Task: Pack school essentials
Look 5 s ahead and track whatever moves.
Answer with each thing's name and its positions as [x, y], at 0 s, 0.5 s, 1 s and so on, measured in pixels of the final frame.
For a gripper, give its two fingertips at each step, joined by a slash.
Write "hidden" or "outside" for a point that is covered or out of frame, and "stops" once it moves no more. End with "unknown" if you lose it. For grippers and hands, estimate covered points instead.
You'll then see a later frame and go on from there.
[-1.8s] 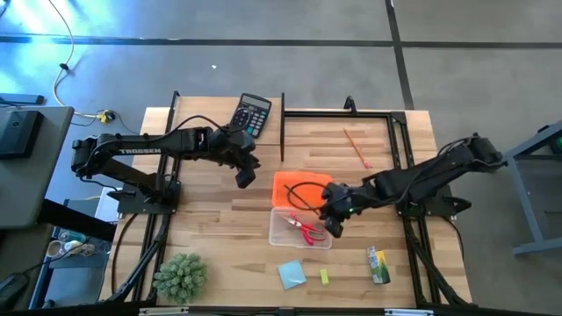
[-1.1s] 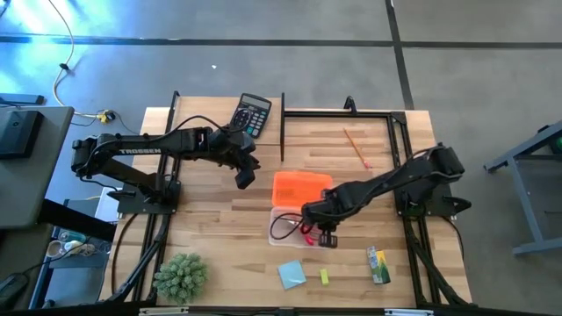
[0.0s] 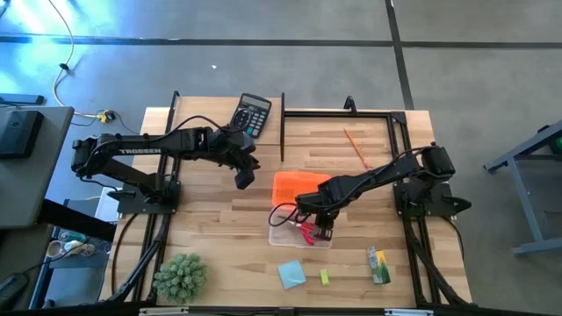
robot's left gripper: [258, 163]/[259, 167] [258, 163]/[259, 167] [258, 165]/[260, 173] [259, 185]/[260, 194] [259, 197]/[259, 207] [259, 195]/[259, 206] [259, 196]/[259, 206] [260, 194]/[261, 204] [262, 179]/[264, 189] [261, 167]/[264, 176] [261, 161]/[264, 170]
robot's right gripper: [322, 224]/[323, 218] [321, 222]/[323, 216] [321, 215]/[326, 210] [324, 218]/[330, 215] [331, 239]/[340, 237] [350, 255]/[361, 253] [357, 230]/[368, 228] [366, 185]/[377, 182] [366, 174]/[375, 170] [363, 162]/[371, 159] [362, 163]/[370, 160]

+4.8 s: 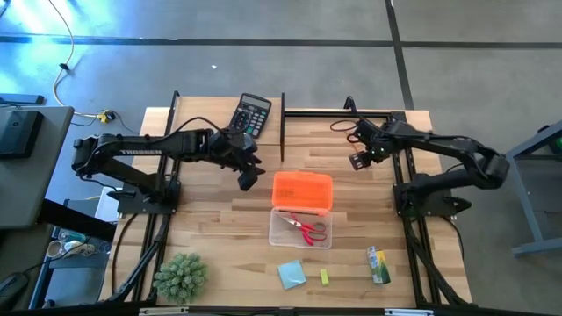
orange pencil: [356, 148] [356, 148] [356, 148] [356, 148] [355, 148] [352, 151] [338, 159] [314, 173] [306, 200] [303, 215] [302, 215]
robot's left gripper: [261, 163]/[264, 171] [260, 160]/[264, 169] [260, 160]/[264, 169] [260, 160]/[264, 169] [260, 160]/[264, 169] [260, 160]/[264, 169] [260, 160]/[264, 169] [251, 158]/[256, 166] [239, 157]/[244, 165] [239, 157]/[244, 165] [248, 156]/[253, 164]
robot's right gripper: [363, 163]/[371, 159] [361, 165]/[369, 161] [362, 168]/[370, 165] [363, 169]/[367, 167] [365, 168]/[366, 168] [366, 167]/[367, 167] [345, 178]/[346, 178] [335, 189]/[335, 189] [328, 212]/[328, 211] [325, 223]/[325, 223] [323, 219]/[323, 218]

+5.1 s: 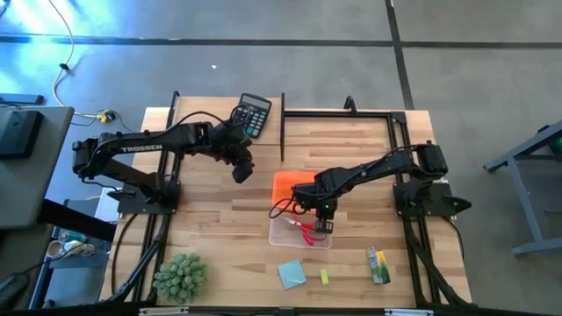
robot's left gripper: [249, 157]/[254, 166] [249, 157]/[254, 167] [250, 163]/[255, 177] [250, 161]/[256, 178] [252, 166]/[257, 184] [259, 174]/[263, 192] [261, 193]/[261, 213] [269, 209]/[264, 234] [271, 209]/[269, 235] [271, 207]/[272, 235] [285, 221]/[286, 250]
robot's right gripper: [323, 218]/[323, 218] [326, 220]/[326, 217] [323, 220]/[324, 214] [323, 221]/[324, 214] [322, 221]/[324, 215] [322, 217]/[325, 211] [324, 202]/[328, 196] [323, 191]/[328, 186] [325, 179]/[330, 175] [326, 173]/[331, 169] [326, 172]/[332, 167]

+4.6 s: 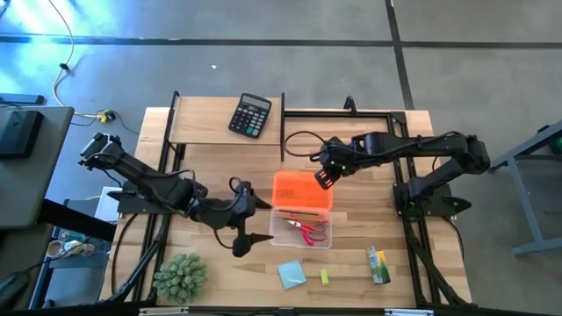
robot's left gripper: [273, 208]/[274, 236] [286, 222]/[288, 251] [289, 235]/[293, 263] [284, 251]/[288, 279] [284, 260]/[289, 288] [283, 265]/[288, 292] [287, 267]/[293, 293] [287, 263]/[294, 288] [289, 264]/[295, 289] [288, 263]/[294, 288] [284, 260]/[289, 284]

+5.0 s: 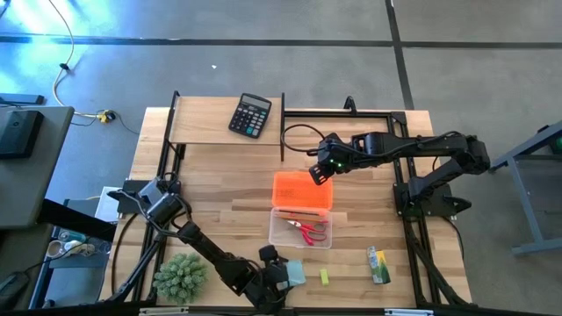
blue sticky note pad: [292, 273] [292, 272] [293, 274] [294, 277] [295, 279] [297, 264] [296, 242] [295, 231] [293, 227] [293, 231] [292, 233]
robot's left gripper: [284, 260]/[289, 284] [284, 261]/[289, 283] [284, 265]/[288, 286] [286, 266]/[290, 287] [290, 270]/[294, 293] [295, 255]/[298, 278] [291, 229]/[290, 250] [292, 222]/[291, 243] [291, 214]/[291, 233] [290, 220]/[289, 240] [295, 221]/[293, 243]

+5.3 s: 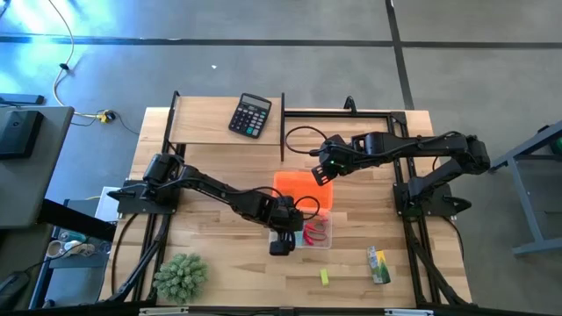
robot's left gripper: [294, 220]/[293, 243] [292, 218]/[292, 241] [284, 211]/[283, 236] [266, 186]/[266, 213] [243, 188]/[247, 213] [235, 190]/[242, 214] [227, 199]/[237, 220] [220, 210]/[230, 232] stops
robot's right gripper: [323, 170]/[330, 167] [325, 176]/[331, 173] [328, 178]/[335, 175] [329, 199]/[335, 196] [322, 225]/[329, 221] [324, 241]/[331, 238] [325, 250]/[333, 247] [313, 268]/[320, 266] [319, 278]/[326, 277] stops

